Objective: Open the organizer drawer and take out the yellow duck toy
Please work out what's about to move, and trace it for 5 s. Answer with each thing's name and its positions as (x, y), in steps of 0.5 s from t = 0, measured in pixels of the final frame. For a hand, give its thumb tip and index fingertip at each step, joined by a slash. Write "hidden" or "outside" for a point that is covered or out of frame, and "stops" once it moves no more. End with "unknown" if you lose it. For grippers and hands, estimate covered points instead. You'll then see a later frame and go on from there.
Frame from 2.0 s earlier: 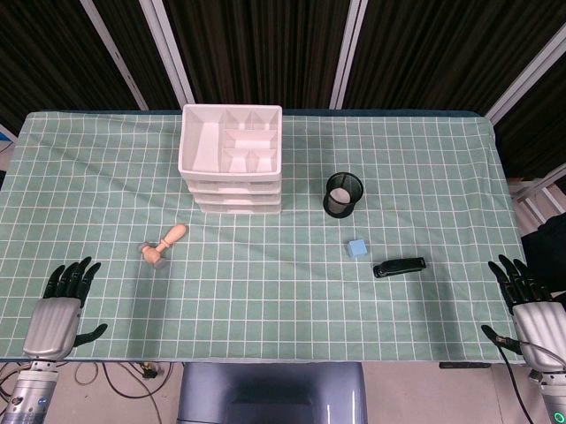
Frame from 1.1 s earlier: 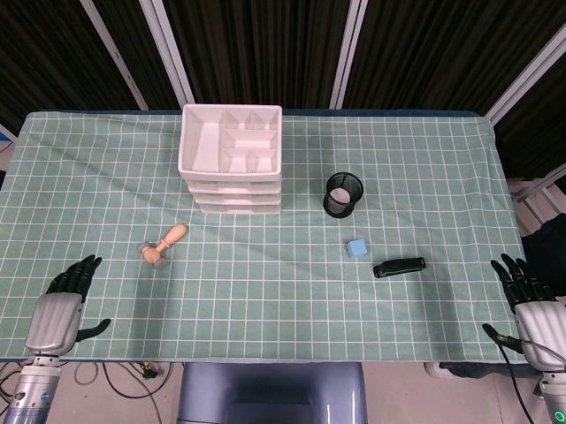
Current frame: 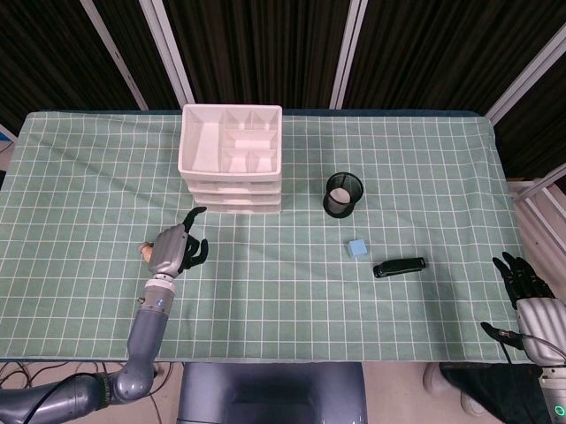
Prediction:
clear plastic drawer: (236, 183) (236, 183) (236, 183) (236, 183) (238, 182) (241, 183) (242, 187) (242, 191) stops
left robot hand: (205, 240)/(205, 208) (227, 235)/(223, 208) (240, 228)/(235, 203) (250, 226)/(246, 201) (256, 223)/(251, 200) (258, 223)/(256, 201) (257, 227)/(258, 207) (253, 234)/(255, 214) (249, 240)/(253, 216) (249, 229)/(254, 205) (240, 225)/(245, 207)

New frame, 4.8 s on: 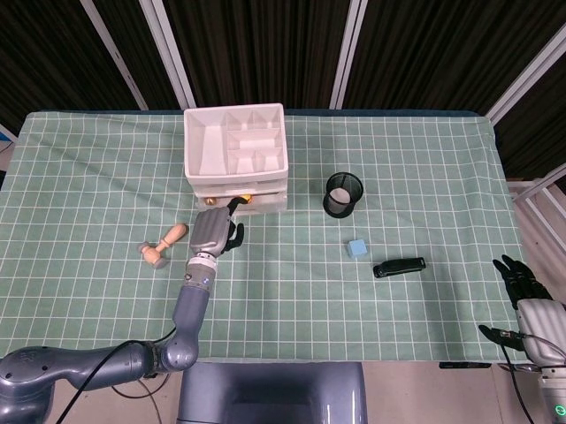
clear plastic drawer: (241, 190) (241, 197) (241, 207) (241, 218) (241, 223) stops
yellow duck toy: (245, 198) (246, 207) (245, 218) (244, 229) (243, 234) (243, 234) (243, 234) (243, 234) (243, 234) (246, 236) (247, 238)
small brass bell: (210, 200) (210, 208) (209, 217) (208, 229) (207, 235) hidden hidden (207, 235) hidden hidden hidden
left robot hand: (241, 224)/(246, 202) (239, 226)/(244, 212) (237, 231)/(242, 223) (234, 242)/(240, 236) (237, 251)/(241, 237) (244, 253)/(250, 226) (241, 240)/(259, 217) (235, 234)/(257, 214) (233, 237)/(258, 220) (238, 239)/(259, 228) (240, 241)/(257, 233)

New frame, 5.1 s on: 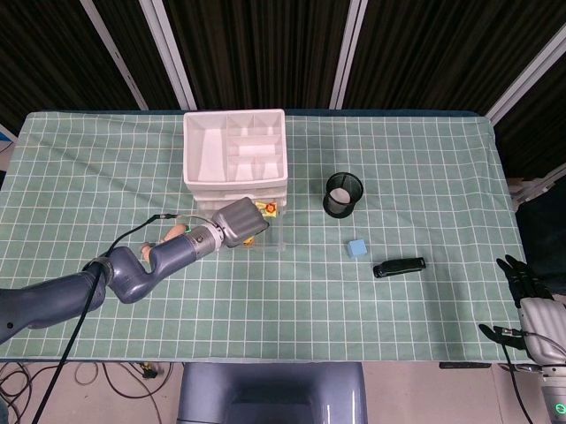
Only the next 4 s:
yellow duck toy: (247, 238) (248, 233) (255, 224) (265, 261) (250, 300) (241, 309) stops
left robot hand: (241, 241)/(256, 234) (241, 237)/(256, 229) (248, 229)/(264, 218) (258, 262)/(275, 254) (244, 301)/(260, 294) (235, 311)/(250, 304) (230, 314)/(255, 299) (210, 290)/(231, 261) (198, 276)/(217, 238)

